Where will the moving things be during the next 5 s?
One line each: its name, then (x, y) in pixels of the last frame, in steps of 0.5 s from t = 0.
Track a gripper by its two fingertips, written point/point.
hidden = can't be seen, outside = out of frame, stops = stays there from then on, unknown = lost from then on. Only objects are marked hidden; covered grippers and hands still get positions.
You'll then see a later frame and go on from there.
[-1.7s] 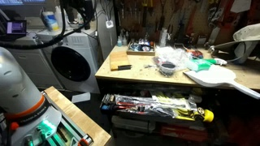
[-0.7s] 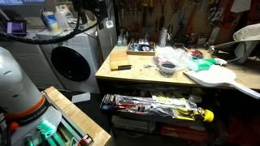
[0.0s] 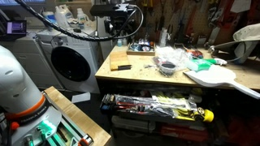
clear plastic bowl with dark contents: (167, 69) (167, 69) (167, 69) (167, 69) (167, 69) (167, 69) (168, 69) (168, 69) (168, 69) (171, 64) (164, 51)
gripper: (131, 43)/(116, 42) (142, 52)/(126, 52) (142, 51)/(126, 51) (150, 51)/(135, 52) (161, 56)/(146, 56) (165, 60)/(151, 59) (166, 61)/(154, 60) (163, 63)/(159, 63) (161, 63)/(160, 63) (163, 59)/(163, 59) (159, 47)/(159, 48)

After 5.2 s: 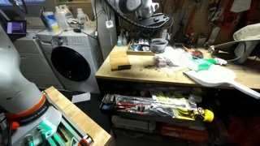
clear plastic bowl with dark contents: (159, 45) (137, 42) (123, 40) (119, 39) (115, 35) (117, 38) (119, 38) (120, 41) (120, 43) (119, 45) (119, 45)
gripper: (151, 44)/(151, 44) (130, 39)/(130, 39) (115, 38)/(114, 38) (114, 38)/(113, 38) (109, 33)/(108, 34) (112, 38)/(112, 38) (114, 38)/(113, 38) (115, 41)/(115, 41) (116, 45)/(116, 46) (117, 43)/(114, 46) (119, 40)/(110, 44)

